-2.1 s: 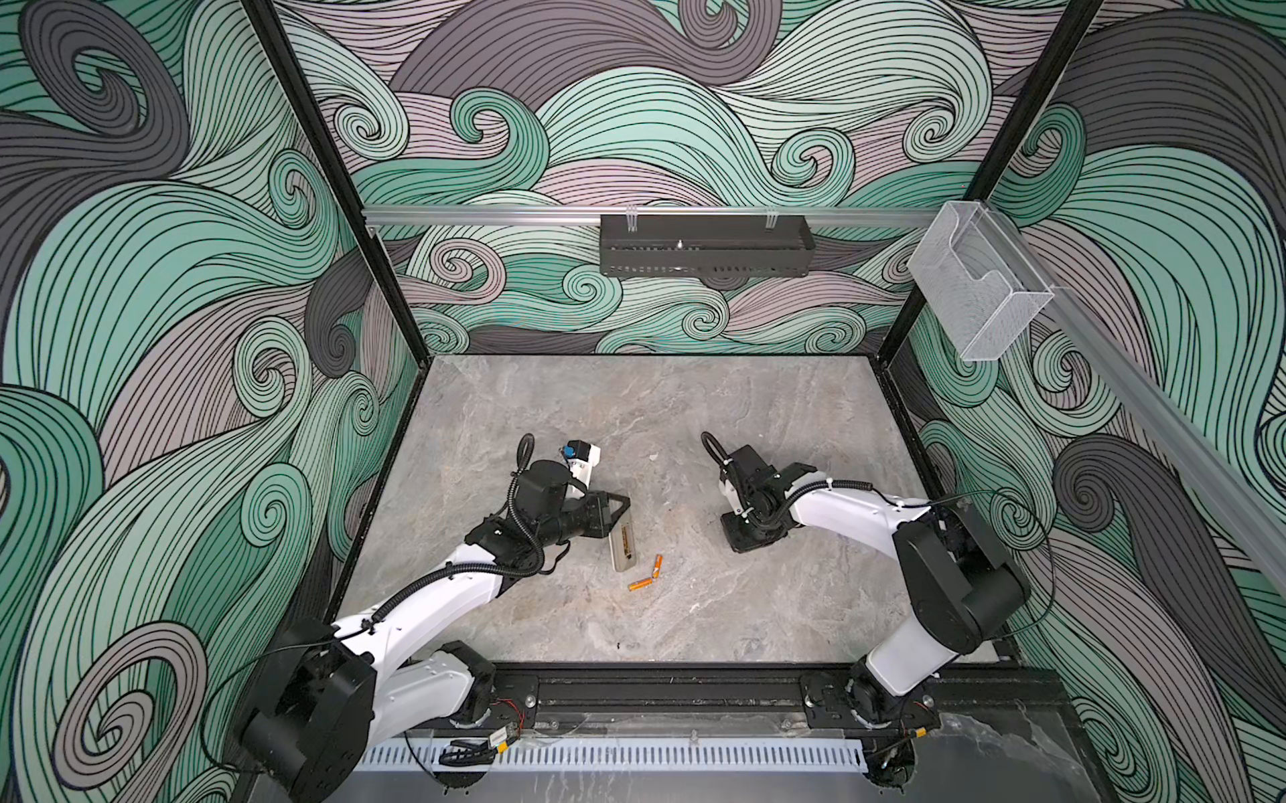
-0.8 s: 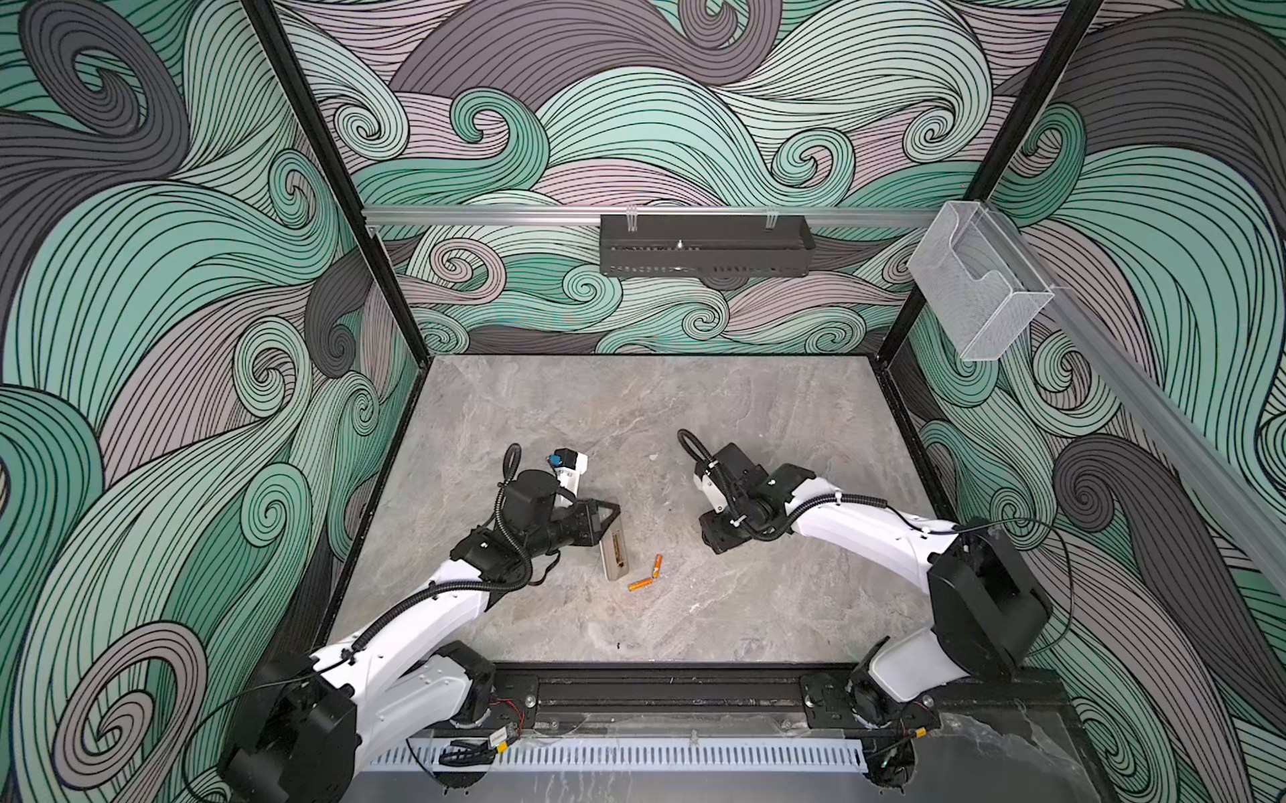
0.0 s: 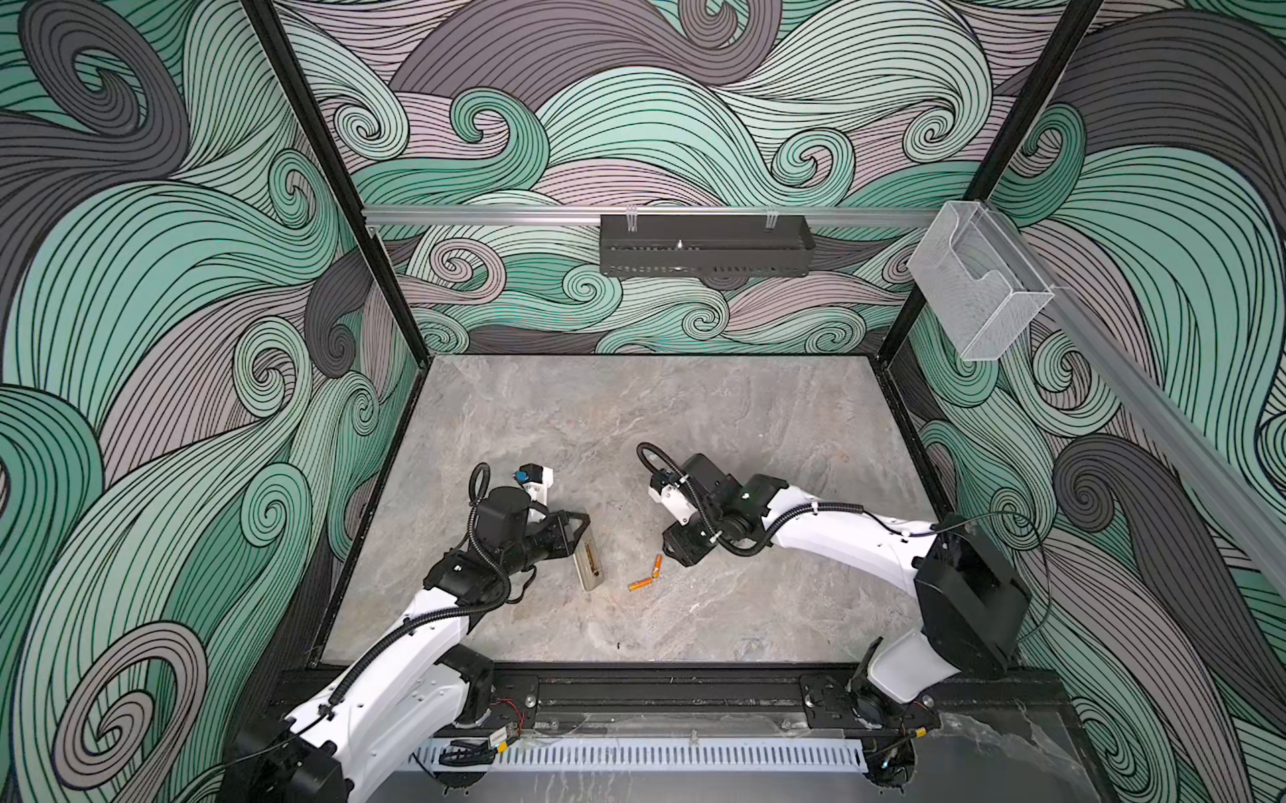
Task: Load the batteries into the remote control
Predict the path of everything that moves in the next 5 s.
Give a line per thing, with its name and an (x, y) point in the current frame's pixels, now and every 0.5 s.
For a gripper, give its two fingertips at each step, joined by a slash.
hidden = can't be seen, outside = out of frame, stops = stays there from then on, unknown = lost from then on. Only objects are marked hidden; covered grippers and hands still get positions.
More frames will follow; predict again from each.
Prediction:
robot's right gripper: (666, 551)/(683, 537) (652, 561)/(671, 551) (651, 561)/(669, 551) (651, 564)/(669, 554) (651, 568)/(667, 559) (658, 566)/(667, 560) (670, 563)/(673, 561) (685, 570)/(688, 568) stops

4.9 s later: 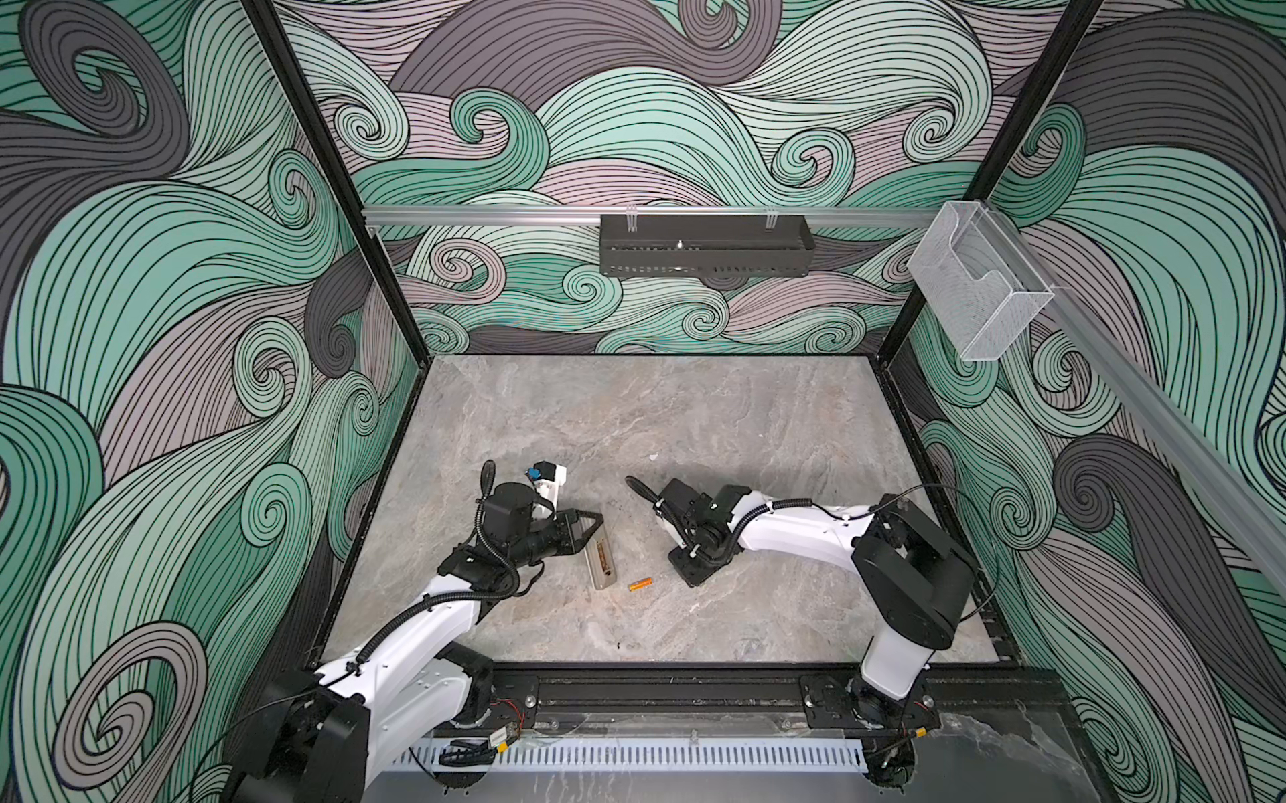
orange battery: hidden (695, 578) (695, 578) (695, 578) (694, 578) (693, 578) (693, 575) hidden hidden (673, 548) (663, 536)
robot's right gripper: (688, 574)/(697, 568) (683, 564)/(693, 557) (684, 569)/(693, 563) (685, 568)/(692, 564) (685, 569)/(691, 565) (685, 569)/(690, 566) (682, 562)/(686, 560) (681, 557)/(684, 555) (674, 542)/(677, 540) (664, 535)/(666, 532) (655, 522)/(658, 520)

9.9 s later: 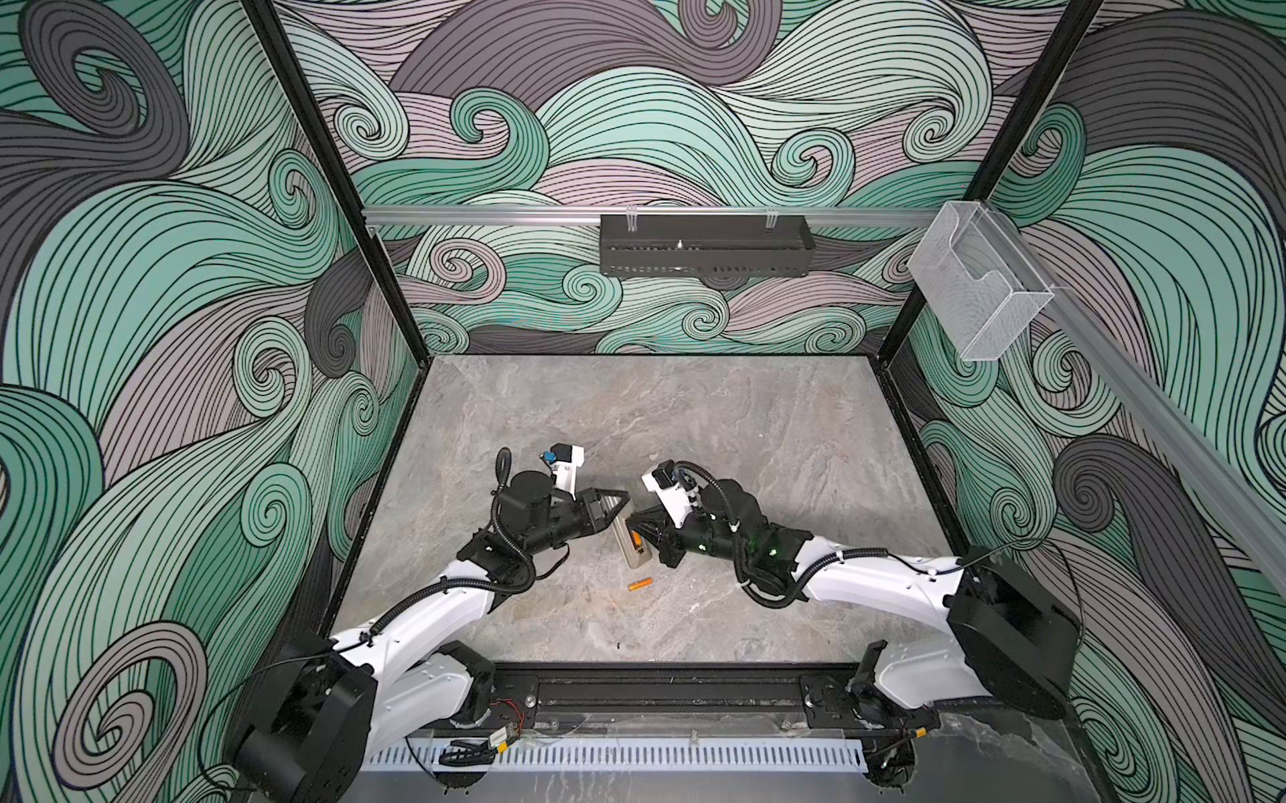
beige remote control: (627, 534) (626, 533) (625, 532) (626, 532) (627, 533) (627, 534) (632, 543) (635, 551) (636, 557) stops
orange battery: (635, 538) (635, 538) (635, 538) (635, 537) (636, 535) (637, 534) (639, 544) (641, 554) (642, 561) (643, 569) (643, 572)
robot's left gripper: (621, 499)/(627, 497) (621, 498)/(627, 497) (621, 498)/(626, 496) (621, 498)/(626, 496) (622, 498)/(628, 496) (623, 498)/(628, 497) (626, 510)/(631, 508) (635, 519)/(640, 519) (637, 528)/(642, 527) stops
robot's right gripper: (630, 521)/(632, 519) (630, 522)/(634, 518) (629, 526)/(634, 519) (627, 530)/(635, 520) (632, 531)/(641, 520) (636, 533)/(648, 517) (660, 541)/(671, 516) (658, 555)/(664, 531) (651, 557)/(654, 538) stops

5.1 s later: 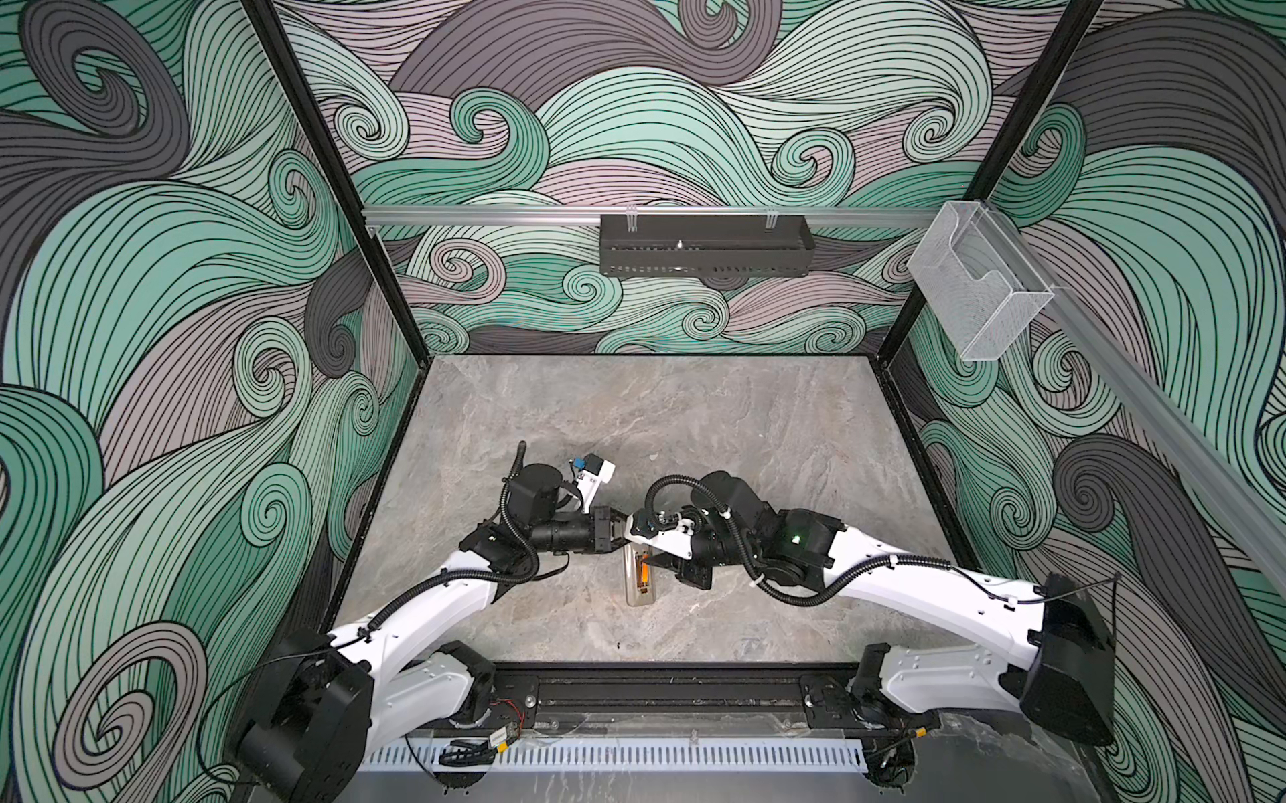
robot's right gripper: (646, 562)/(648, 545) (645, 564)/(647, 548) (645, 567)/(646, 554) (644, 570)/(645, 558) (643, 571)/(644, 562) (641, 571)/(642, 565) (640, 571)/(640, 567) (639, 571)/(639, 567) (638, 571)/(638, 568) (638, 572)/(638, 569) (639, 587)/(639, 584)

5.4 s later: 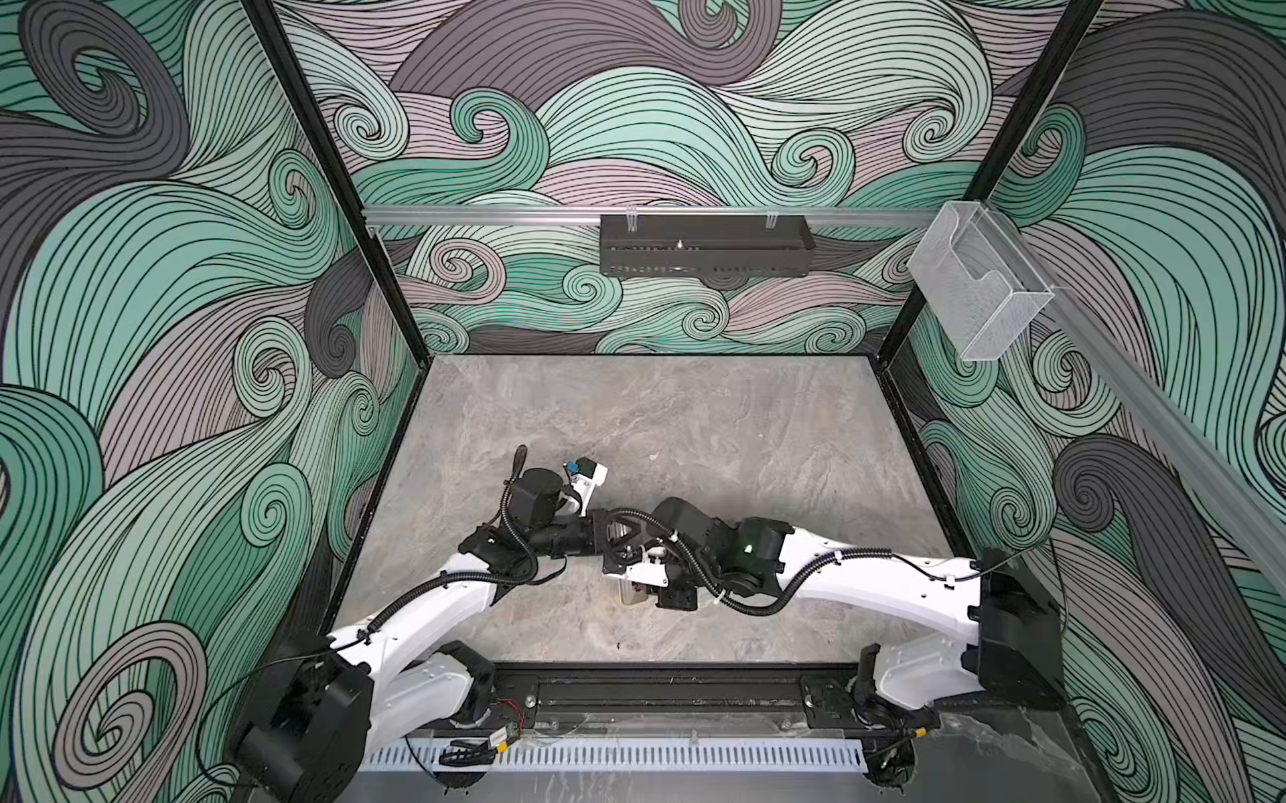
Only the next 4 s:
robot's left gripper: (632, 531)/(638, 530) (629, 517)/(634, 516) (622, 509)/(627, 508) stops
robot's right gripper: (641, 586)/(641, 573) (660, 536)/(672, 515) (644, 547)/(657, 528) (635, 544)/(649, 528) stops

